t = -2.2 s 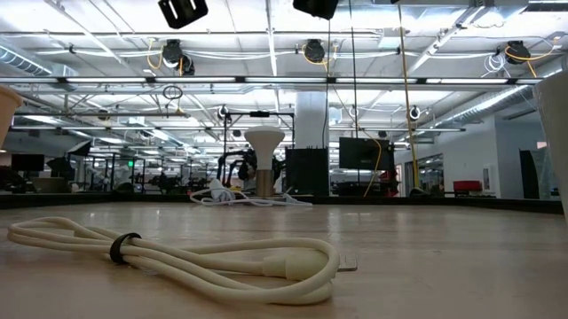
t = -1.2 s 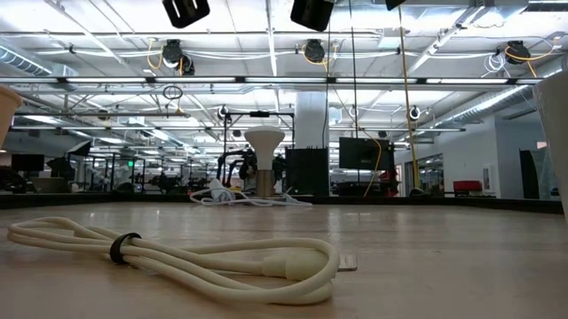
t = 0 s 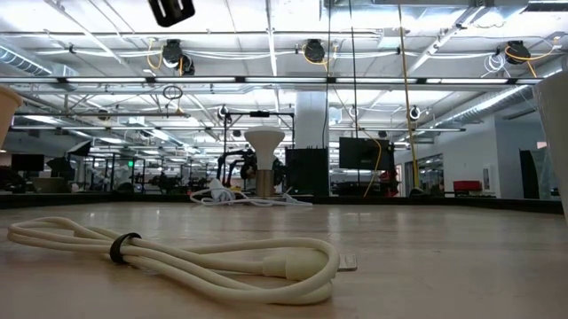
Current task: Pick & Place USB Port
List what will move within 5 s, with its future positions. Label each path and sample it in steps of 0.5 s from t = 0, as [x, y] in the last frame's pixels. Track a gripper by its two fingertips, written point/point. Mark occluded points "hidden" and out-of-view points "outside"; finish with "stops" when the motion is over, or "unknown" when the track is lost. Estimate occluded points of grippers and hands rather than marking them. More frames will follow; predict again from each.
robot's right gripper: outside outside outside outside outside outside outside outside outside outside [282, 76]/[291, 106]

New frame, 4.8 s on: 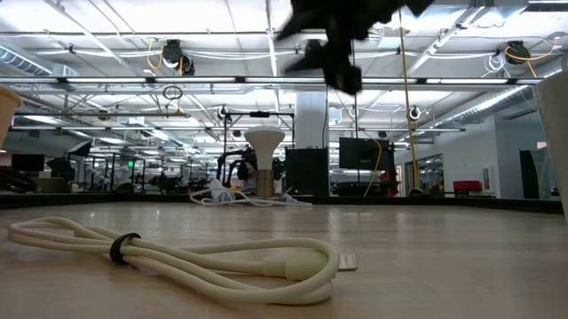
cream bundled USB cable: [182, 259] [182, 259] [182, 259] [182, 259] [182, 259] [182, 259] [182, 259] [179, 259] [173, 259] [167, 260] [178, 253]
robot's left gripper: outside outside outside [158, 34]/outside [179, 58]/[134, 18] outside outside outside outside outside outside
robot's right gripper: [273, 31]/[280, 59] [289, 77]/[301, 120] [304, 23]/[298, 54] [295, 52]/[293, 87] [348, 53]/[338, 91] [302, 59]/[301, 92] [205, 74]/[213, 98] [184, 146]/[196, 176] [224, 252]/[233, 263] outside [343, 303]/[343, 303]

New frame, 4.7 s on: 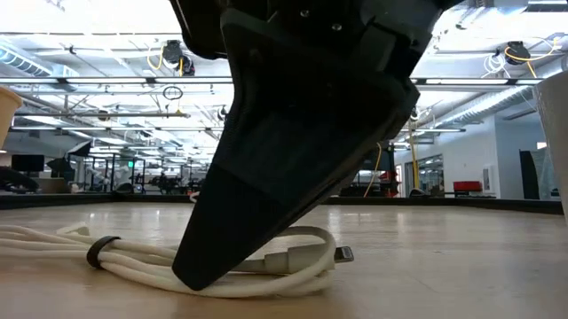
cream bundled USB cable: [165, 260] [186, 248] [199, 241] [199, 241] [207, 240] [227, 238] hidden hidden hidden hidden hidden
robot's right gripper: outside [341, 221]/[341, 221] [303, 170]/[303, 170] [302, 169]/[284, 171] [315, 238]/[290, 225] [330, 264]/[328, 263] [356, 5]/[356, 6] outside outside outside outside

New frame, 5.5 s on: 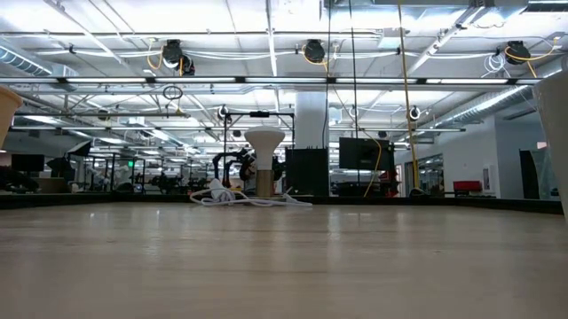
robot's left gripper: outside outside outside outside outside outside outside outside outside [140, 34]/[140, 34] [87, 31]/[87, 31]
robot's right gripper: outside outside outside outside outside outside outside outside outside [427, 32]/[427, 32] [406, 35]/[406, 35]

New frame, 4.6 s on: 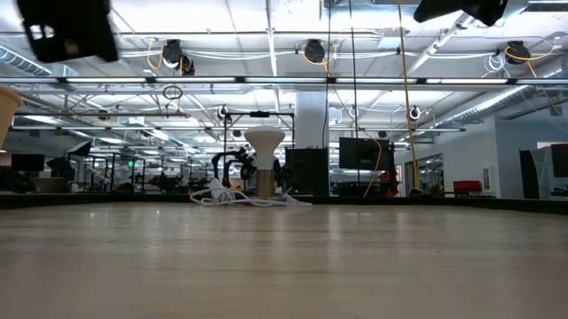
robot's left gripper: [124, 49]/[124, 49] [66, 44]/[66, 44] outside outside outside outside outside [91, 50]/[91, 50] [75, 74]/[75, 74] [69, 108]/[69, 108] [66, 122]/[66, 122]
robot's right gripper: [417, 22]/[417, 22] [405, 36]/[405, 36] [396, 31]/[396, 31] [394, 32]/[394, 32] [384, 30]/[384, 30] outside outside [434, 29]/[434, 29] [461, 79]/[461, 79] [475, 111]/[475, 111] [492, 142]/[492, 142]

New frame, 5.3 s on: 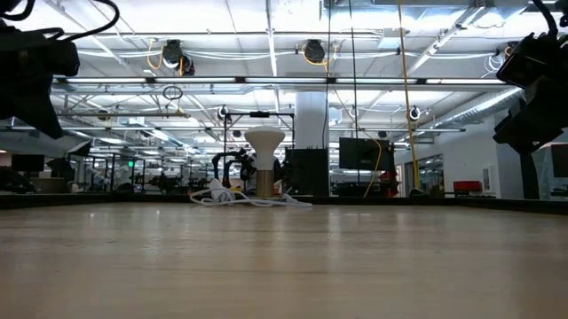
robot's left gripper: [62, 135]/[62, 135] outside [38, 38]/[38, 38] [54, 99]/[54, 99] [59, 124]/[58, 123] [60, 121]/[60, 119] stops
robot's right gripper: [496, 146]/[496, 146] [501, 147]/[501, 147] [501, 147]/[501, 147] [499, 143]/[499, 143] [502, 151]/[502, 151] [483, 104]/[483, 104] [481, 99]/[481, 99] stops

